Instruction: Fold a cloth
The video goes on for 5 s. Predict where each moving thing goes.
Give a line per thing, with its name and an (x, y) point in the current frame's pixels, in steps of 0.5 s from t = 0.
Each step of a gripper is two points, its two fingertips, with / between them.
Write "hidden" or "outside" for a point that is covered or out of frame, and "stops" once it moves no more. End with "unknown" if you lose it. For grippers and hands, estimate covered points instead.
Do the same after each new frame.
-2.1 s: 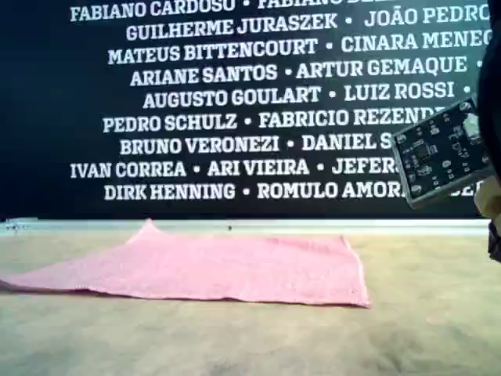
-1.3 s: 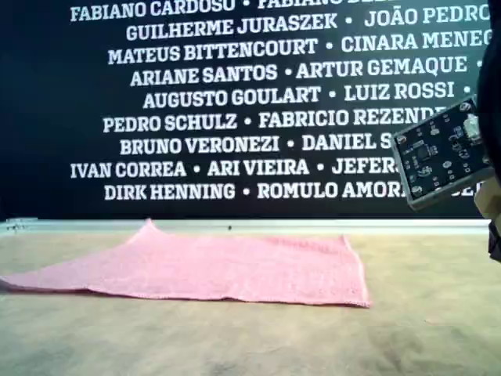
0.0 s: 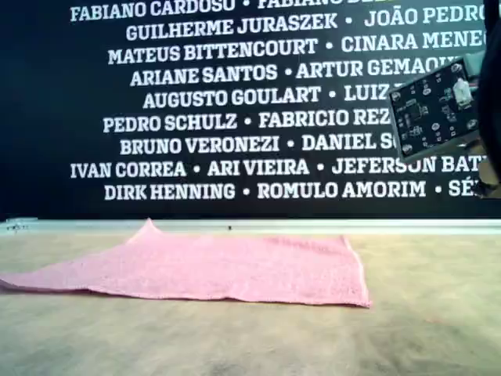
left gripper: outside outside outside (0, 286)/(1, 250) (1, 291)/(20, 255) (6, 287)/(40, 250) (18, 285)/(51, 249) (27, 286)/(62, 250) (28, 287)/(57, 258) (24, 290)/(40, 274) (13, 295)/(22, 282)
right gripper: (481, 197)/(477, 189) (415, 214)/(401, 172) (391, 308)/(373, 270) (371, 299)/(355, 266) (356, 315)/(342, 284) (352, 312)/(339, 282) (348, 305)/(336, 276) (345, 302)/(333, 274) (343, 301)/(335, 278) (347, 300)/(344, 286) (357, 299)/(354, 286)

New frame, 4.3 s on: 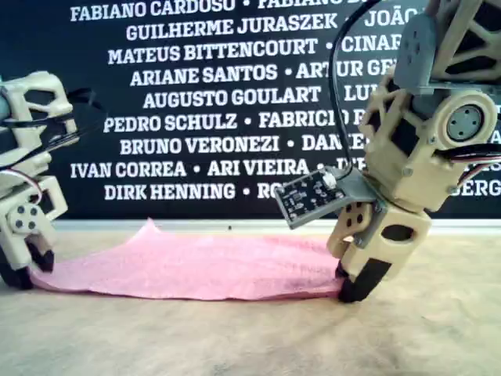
pink cloth: (218, 266) (215, 268) (212, 270) (211, 265) (215, 249) (219, 253) (225, 247) (227, 247) (228, 251) stops
left gripper: (28, 287)/(48, 270) (17, 293)/(29, 279) (7, 298)/(11, 287) (14, 284)/(15, 277) (49, 242)/(54, 238) (83, 253)/(88, 249) (119, 230)/(125, 226) (124, 230)/(130, 227) (127, 232)/(138, 213) (124, 225)/(133, 213) (93, 158)/(101, 150)
right gripper: (343, 301)/(341, 287) (353, 300)/(350, 286) (363, 298)/(359, 285) (365, 276)/(361, 265) (356, 222)/(353, 216) (347, 224)/(344, 219) (337, 211)/(334, 208) (347, 227)/(344, 223) (349, 227)/(345, 221) (365, 171)/(361, 164) (384, 122)/(380, 115)

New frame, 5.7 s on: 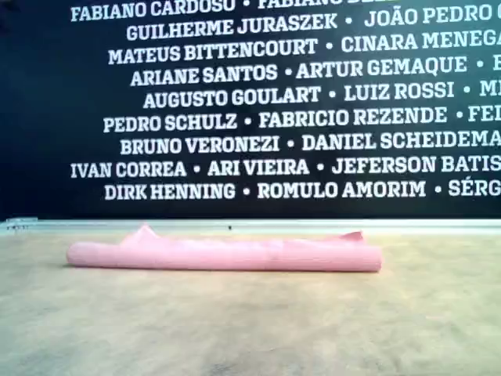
left gripper: outside outside outside outside outside outside (0, 253)/(16, 210) (49, 273)/(76, 232) (82, 271)/(106, 232) (90, 268)/(108, 238) (93, 267)/(104, 247)
right gripper: outside outside (437, 149)/(433, 141) (430, 144)/(425, 138) (428, 158)/(423, 151) (421, 188)/(415, 175) (394, 249)/(384, 209) (377, 272)/(365, 227) (368, 273)/(358, 232) (365, 272)/(358, 240) (364, 272)/(359, 250)

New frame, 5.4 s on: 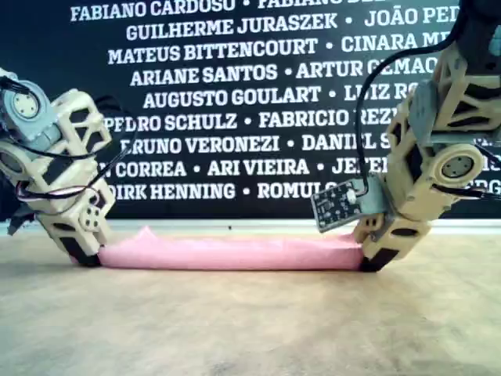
pink cloth: (228, 254) (229, 255) (218, 259) (214, 264) (210, 270) (208, 273) (207, 275) stops
left gripper: (95, 266)/(102, 255) (95, 266)/(102, 255) (54, 276)/(62, 263) (34, 283)/(41, 269) (11, 291)/(20, 276) outside outside outside outside outside outside
right gripper: (363, 271)/(360, 258) (366, 271)/(362, 258) (370, 275)/(366, 262) (380, 273)/(377, 261) (384, 288)/(380, 274) (392, 288)/(385, 267) (400, 288)/(390, 260) (409, 273)/(398, 239) (451, 216)/(448, 189) (490, 204)/(488, 183) (463, 220)/(456, 185)

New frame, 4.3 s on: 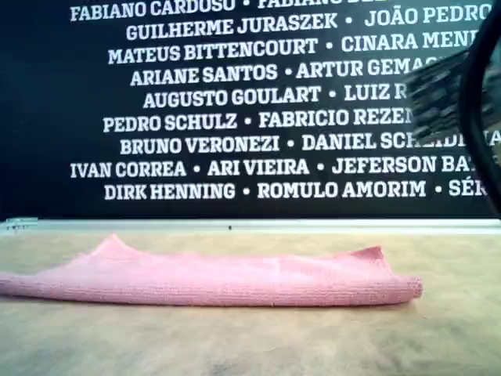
pink cloth: (206, 277) (206, 277) (206, 277) (206, 277) (206, 277) (206, 277) (206, 276) (202, 273) (196, 270) (190, 268) (162, 256)
right gripper: (499, 198)/(499, 183) (474, 214)/(469, 184) (445, 251)/(434, 211) (423, 296)/(408, 256) (414, 307)/(400, 272) (412, 312)/(398, 280) (406, 290)/(398, 274) (369, 257)/(365, 250) (315, 226)/(310, 219) (261, 196)/(256, 187) (166, 183)/(161, 175)

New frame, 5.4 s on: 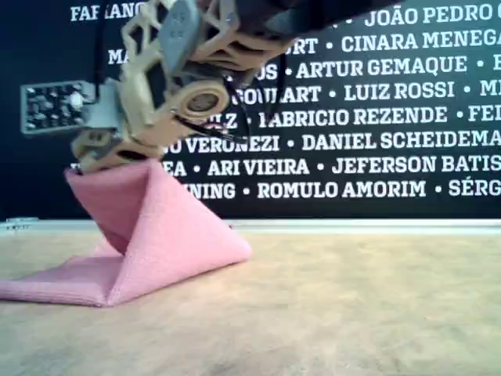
pink cloth: (135, 245) (109, 266) (109, 272) stops
right gripper: (81, 175)/(77, 169) (20, 250)/(16, 240) (39, 260)/(31, 243) (106, 187)/(96, 172) (191, 145)/(184, 134) outside outside outside outside outside outside

